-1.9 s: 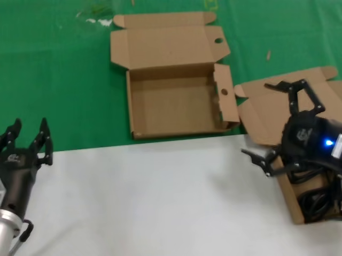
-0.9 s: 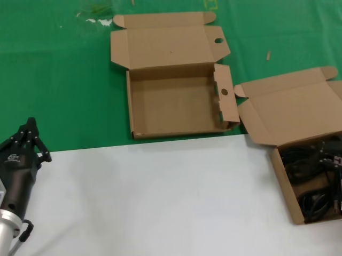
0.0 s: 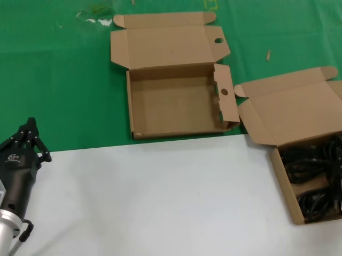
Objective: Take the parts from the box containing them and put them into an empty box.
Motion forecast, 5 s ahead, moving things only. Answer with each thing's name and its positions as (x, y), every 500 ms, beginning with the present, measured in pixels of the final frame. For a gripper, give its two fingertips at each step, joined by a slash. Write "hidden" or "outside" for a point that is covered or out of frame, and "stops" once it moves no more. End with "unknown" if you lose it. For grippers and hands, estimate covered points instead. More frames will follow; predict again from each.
bundled black power cord: (338, 174) (338, 174) (338, 174) (315, 150) (275, 111) (206, 68) (171, 77) (169, 85) (170, 98) stops
robot's right gripper: outside/(335, 181) outside/(335, 183) outside outside (321, 150)/(317, 146) (201, 81)/(198, 75) (159, 78)/(158, 73) (161, 83)/(161, 78) (159, 82)/(160, 69) (145, 88)/(158, 57) (144, 96)/(166, 51)

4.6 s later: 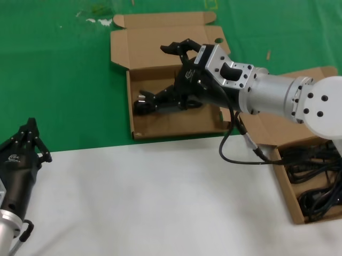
robot's left gripper: (29, 119)/(32, 119) (26, 119)/(35, 119) (17, 120)/(42, 120) (7, 124)/(51, 123) outside/(57, 126) stops
robot's right gripper: (144, 91)/(161, 55) (143, 97)/(167, 50) (146, 95)/(181, 47) (162, 90)/(205, 50) (189, 89)/(238, 61) (224, 98)/(277, 81) (252, 110)/(307, 101) stops

